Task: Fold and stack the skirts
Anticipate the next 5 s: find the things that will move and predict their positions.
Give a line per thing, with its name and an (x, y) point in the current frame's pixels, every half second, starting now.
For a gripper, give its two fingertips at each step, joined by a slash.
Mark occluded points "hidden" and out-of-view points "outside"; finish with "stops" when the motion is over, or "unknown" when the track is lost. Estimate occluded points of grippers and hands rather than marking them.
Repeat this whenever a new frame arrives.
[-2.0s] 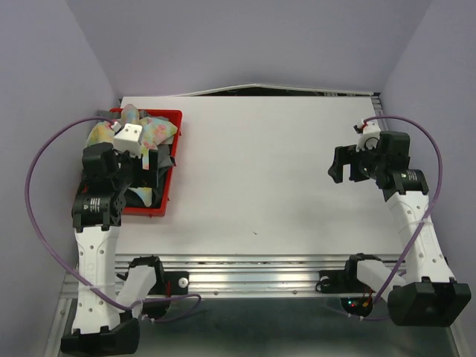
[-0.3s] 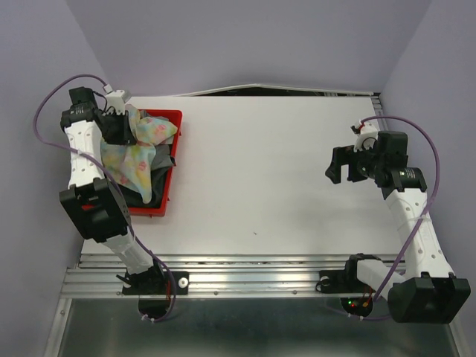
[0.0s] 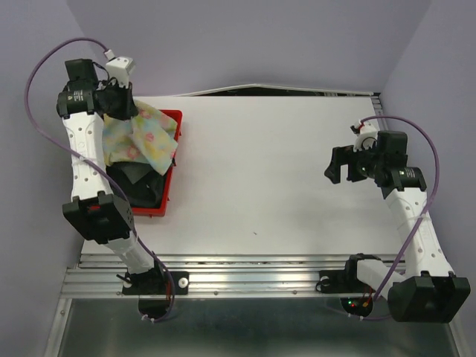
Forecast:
pastel floral skirt: (140, 137) (225, 135) (262, 173) (277, 204) (277, 202) (277, 201) (277, 202) (277, 202) (277, 202) (277, 200) (279, 187)
robot's left gripper: (139, 112)/(139, 112) (214, 101)/(214, 101) (258, 137)/(258, 137) (286, 201)/(286, 204) (248, 164)/(258, 185) (214, 178)/(228, 184) (218, 185)/(230, 188) (223, 183)/(235, 186) (225, 159)/(235, 168) (237, 180)/(243, 187) (227, 176)/(227, 176)
robot's right gripper: (325, 172)/(348, 167) (322, 168)/(344, 163) (322, 168)/(344, 164) (319, 170)/(340, 167) (312, 156)/(328, 154) (271, 143)/(283, 139) (255, 150)/(266, 145) (259, 150)/(259, 150) (259, 150)/(259, 150) (259, 150)/(259, 150) (278, 126)/(278, 126)

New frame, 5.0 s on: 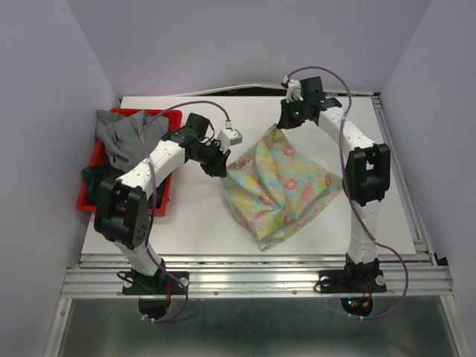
pastel floral skirt: (279, 187) (272, 161) (224, 170) (217, 184) (251, 202) (254, 207) (245, 209) (236, 210) stops
robot's left gripper: (227, 176)/(227, 176) (219, 152)/(219, 152) (212, 114)/(212, 114) (251, 158)/(251, 158) (284, 167)/(290, 182) (252, 127)/(262, 136) (251, 176)/(251, 176) (227, 172)/(227, 172) (209, 146)/(224, 150) (226, 142)/(238, 147) (239, 157)/(240, 158)
robot's right gripper: (278, 126)/(278, 126) (302, 96)/(302, 96) (330, 73)/(330, 73) (295, 125)/(306, 123) (308, 148)/(322, 149) (304, 174)/(316, 177) (303, 182)/(315, 185) (304, 178)/(316, 180) (295, 197)/(308, 205) (287, 208)/(294, 212) (293, 207)/(293, 207)

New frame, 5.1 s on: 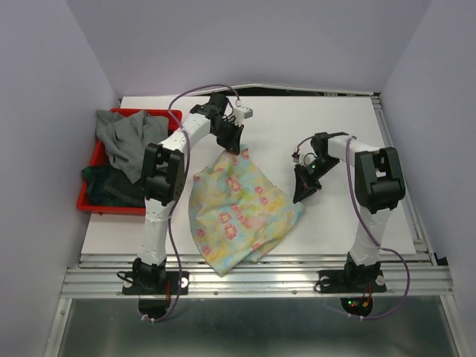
pastel floral skirt: (238, 211) (250, 143) (261, 135) (266, 170) (266, 170) (266, 170) (266, 170) (266, 170) (265, 171) (265, 171) (264, 161)
robot's left gripper: (239, 153)/(239, 153) (237, 94)/(237, 94) (222, 140)/(227, 156) (221, 169)/(223, 188) (246, 182)/(250, 198) (244, 203)/(248, 212) (238, 214)/(239, 216) (225, 203)/(231, 212) (216, 203)/(228, 208) (222, 209)/(226, 210) (213, 174)/(213, 174)
robot's right gripper: (295, 202)/(295, 202) (320, 107)/(320, 107) (316, 161)/(324, 151) (313, 173)/(325, 155) (317, 186)/(328, 175) (325, 200)/(336, 189) (321, 190)/(333, 188) (319, 196)/(319, 196) (317, 197)/(317, 197) (317, 195)/(317, 195) (329, 176)/(329, 176)

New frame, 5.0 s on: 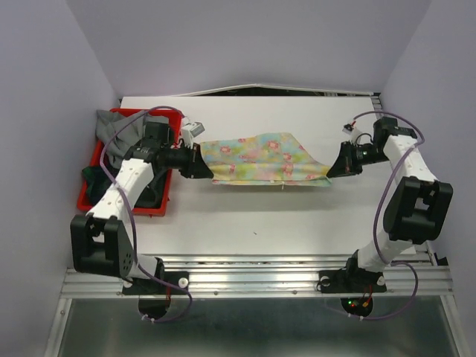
pastel floral skirt: (263, 161) (272, 145) (279, 104) (272, 121) (273, 151) (281, 161) (283, 161) (283, 163) (277, 168) (274, 174) (274, 174)
robot's left gripper: (213, 175)/(213, 175) (219, 129)/(219, 129) (227, 77)/(227, 77) (222, 139)/(222, 139) (222, 181)/(222, 181) (224, 194)/(228, 201) (233, 141)/(236, 144) (225, 164)/(226, 166) (237, 203)/(238, 205) (257, 198)/(259, 202) (242, 183)/(244, 186)
robot's right gripper: (329, 177)/(329, 177) (337, 116)/(337, 116) (343, 70)/(343, 70) (324, 131)/(324, 131) (327, 179)/(327, 179) (340, 168)/(353, 167) (315, 145)/(324, 142) (325, 174)/(333, 172) (311, 155)/(321, 151) (296, 146)/(306, 142) (310, 131)/(311, 131)

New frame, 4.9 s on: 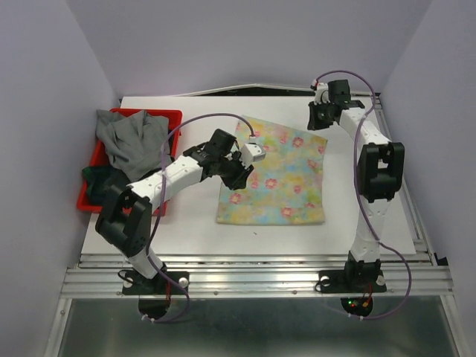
pastel floral skirt: (274, 174) (274, 174) (274, 174) (274, 174) (274, 173) (273, 172) (271, 171) (270, 170) (267, 169) (261, 177) (258, 191)
robot's left gripper: (244, 184)/(246, 187) (234, 194)/(237, 197) (221, 175)/(227, 187) (217, 194)/(220, 207) (218, 192)/(222, 206) (219, 211)/(218, 225) (227, 211)/(226, 220) (225, 215)/(223, 225) (221, 215)/(221, 215) (214, 207)/(214, 207) (215, 196)/(215, 196)
robot's right gripper: (308, 128)/(308, 128) (317, 140)/(318, 139) (318, 137)/(330, 128) (317, 218)/(319, 208) (320, 229)/(319, 219) (319, 218)/(319, 218) (317, 213)/(317, 213) (316, 210)/(316, 210) (315, 209)/(315, 209) (317, 211)/(317, 211) (315, 208)/(315, 208)

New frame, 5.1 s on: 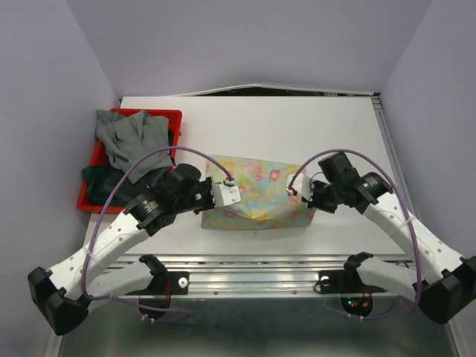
pastel floral skirt: (258, 194) (256, 189) (256, 187) (256, 183) (254, 179) (252, 177) (252, 181) (248, 185) (239, 186) (232, 188) (234, 188)
robot's left gripper: (216, 193)/(216, 193) (210, 175)/(210, 175) (213, 161)/(213, 161) (214, 155)/(214, 155) (213, 149)/(215, 152) (209, 131)/(215, 137) (215, 183)/(217, 185) (221, 168)/(222, 169) (228, 135)/(231, 137) (214, 144)/(218, 146) (226, 165)/(230, 168)
robot's right gripper: (313, 204)/(313, 204) (314, 185)/(314, 185) (312, 175)/(312, 175) (307, 169)/(307, 169) (302, 167)/(306, 156) (295, 133)/(303, 123) (292, 156)/(294, 154) (300, 188)/(300, 188) (267, 207)/(267, 207) (281, 177)/(283, 176) (276, 168)/(278, 168)

